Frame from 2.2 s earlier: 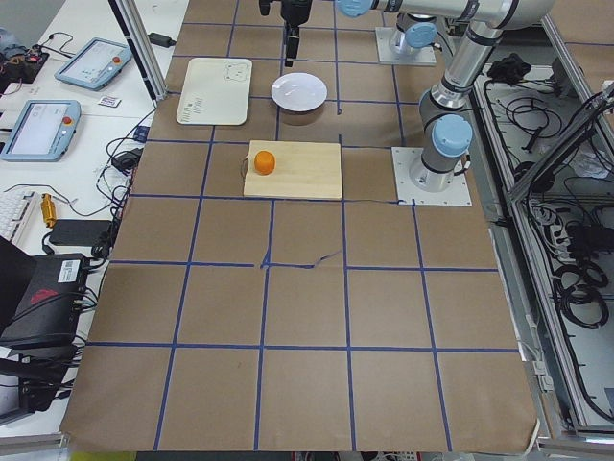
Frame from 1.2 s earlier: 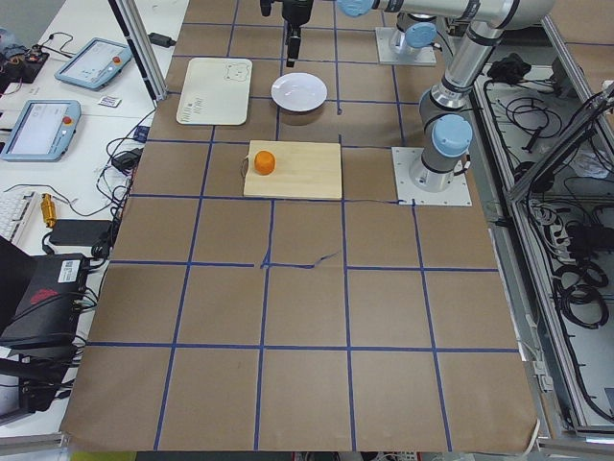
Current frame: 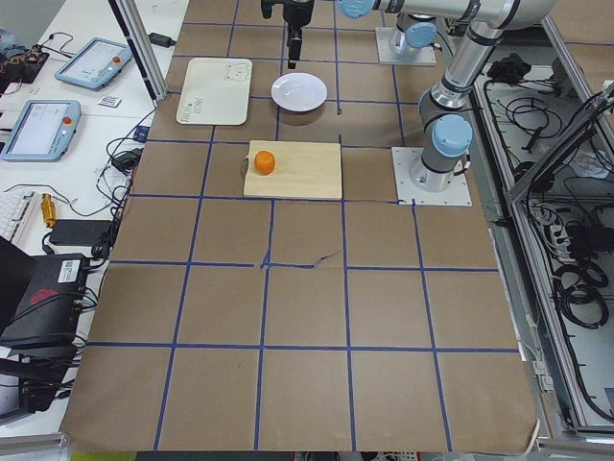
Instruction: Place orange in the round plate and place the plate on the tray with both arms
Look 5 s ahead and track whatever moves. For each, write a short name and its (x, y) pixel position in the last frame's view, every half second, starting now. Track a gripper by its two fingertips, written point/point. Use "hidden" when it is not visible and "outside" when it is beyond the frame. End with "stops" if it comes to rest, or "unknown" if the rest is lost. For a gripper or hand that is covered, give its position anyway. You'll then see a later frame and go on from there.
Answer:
orange: (265, 162) (265, 162) (265, 162) (265, 162) (265, 162) (262, 156) (274, 126) (291, 89) (300, 90) stops
robot's left gripper: (293, 71)/(291, 52) (291, 83)/(288, 64) (271, 118)/(270, 98) (261, 154)/(262, 135) (263, 170)/(266, 152) (262, 169)/(265, 155) (265, 130)/(267, 117) (293, 91)/(291, 79) (307, 90)/(303, 78) (293, 92)/(287, 75) (278, 80)/(273, 60)

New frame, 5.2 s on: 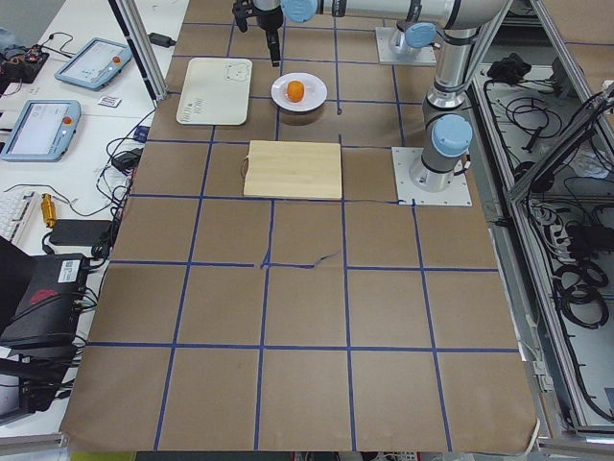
orange: (296, 91) (296, 91) (296, 91) (296, 91) (296, 91) (296, 91) (292, 91) (286, 89) (275, 83) (252, 75) (229, 75)
white round plate: (298, 92) (298, 92) (298, 92) (298, 92) (298, 92) (298, 92) (297, 91) (295, 90) (284, 84) (260, 77) (237, 77)
robot's left gripper: (278, 68)/(273, 47) (288, 55)/(284, 33) (287, 67)/(287, 48) stops
robot's right gripper: outside (279, 20)/(282, 12) (284, 56)/(286, 50) (291, 72)/(293, 70) (295, 81)/(297, 79) (297, 85)/(299, 84) (298, 86)/(299, 86) (297, 85)/(297, 85) (283, 79)/(283, 79) (253, 68)/(253, 68) (227, 77)/(227, 77)

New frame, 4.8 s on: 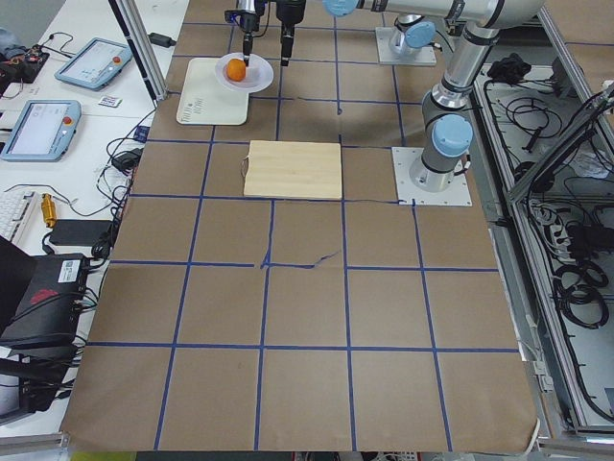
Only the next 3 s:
orange: (236, 70) (219, 81) (212, 86) stops
white round plate: (244, 73) (226, 83) (219, 88) stops
robot's right gripper: (234, 73)/(234, 73) (224, 81)/(224, 81) (222, 76)/(224, 76) (228, 40)/(234, 36) (259, 3)/outside outside outside

